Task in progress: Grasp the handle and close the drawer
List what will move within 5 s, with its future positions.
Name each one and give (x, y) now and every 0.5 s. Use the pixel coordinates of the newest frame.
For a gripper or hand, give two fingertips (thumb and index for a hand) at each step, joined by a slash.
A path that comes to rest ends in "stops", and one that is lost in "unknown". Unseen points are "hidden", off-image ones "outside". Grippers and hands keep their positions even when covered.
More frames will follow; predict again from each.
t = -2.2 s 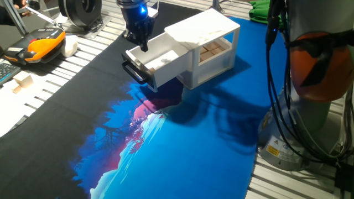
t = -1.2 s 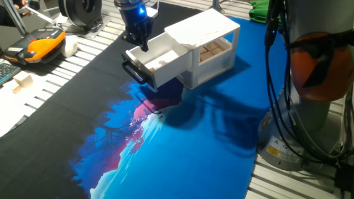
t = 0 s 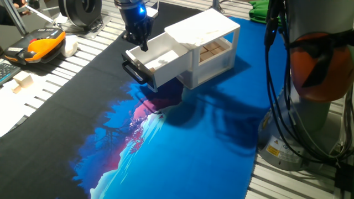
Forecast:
human hand: (24, 6)/(25, 2) (30, 4)/(36, 2) (34, 3)/(42, 3) (34, 5)/(43, 5) (31, 6)/(39, 6) (27, 8)/(36, 7) (25, 9)/(35, 9) stops
gripper: (144, 50)/(144, 50) (144, 50)/(144, 50) (144, 50)/(144, 50) (144, 50)/(144, 50) (139, 51)/(139, 51) (131, 56)/(131, 56) (126, 59)/(126, 59) (123, 61)/(123, 61) (122, 62)/(122, 62) stops

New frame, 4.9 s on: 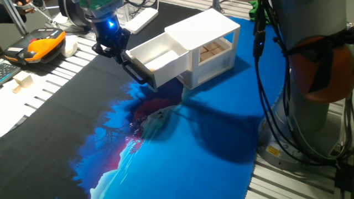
gripper: (119, 61)/(119, 61) (119, 62)/(119, 62) (119, 62)/(119, 62) (120, 60)/(120, 60) (121, 62)/(121, 62) (121, 64)/(121, 64) (121, 65)/(121, 65) (121, 66)/(121, 66) (120, 66)/(123, 65) (122, 68)/(124, 67) (121, 68)/(125, 66)

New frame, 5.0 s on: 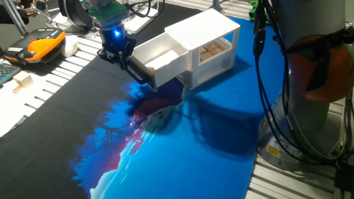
gripper: (122, 68)/(125, 66) (120, 69)/(127, 66) (121, 70)/(128, 67) (122, 71)/(130, 68) (123, 71)/(130, 68) (123, 73)/(130, 69) (125, 72)/(128, 71) (126, 71)/(127, 71) (127, 70)/(129, 69) (129, 68)/(130, 68) (130, 68)/(132, 67)

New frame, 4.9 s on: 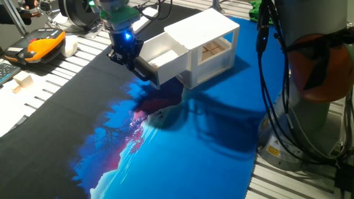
white drawer with black handle: (162, 58) (163, 57) (164, 57) (164, 57) (164, 57) (164, 57) (165, 57) (166, 56) (169, 56) (172, 55) (175, 53)
gripper: (130, 68)/(131, 67) (131, 67)/(133, 67) (131, 67)/(133, 66) (131, 67)/(132, 66) (131, 67)/(133, 67) (132, 67)/(134, 67) (133, 67)/(134, 67) (134, 67)/(136, 66) (136, 66)/(137, 65) (139, 65)/(140, 64) (142, 64)/(143, 64)

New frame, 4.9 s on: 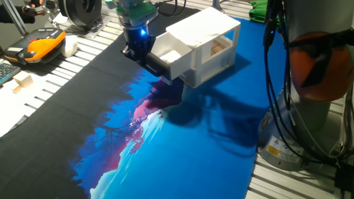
white drawer with black handle: (174, 54) (177, 53) (179, 52) (181, 51) (183, 50) stops
gripper: (142, 64)/(143, 64) (144, 64)/(145, 63) (145, 63)/(147, 62) (148, 62)/(149, 61) (150, 60)/(151, 60) stops

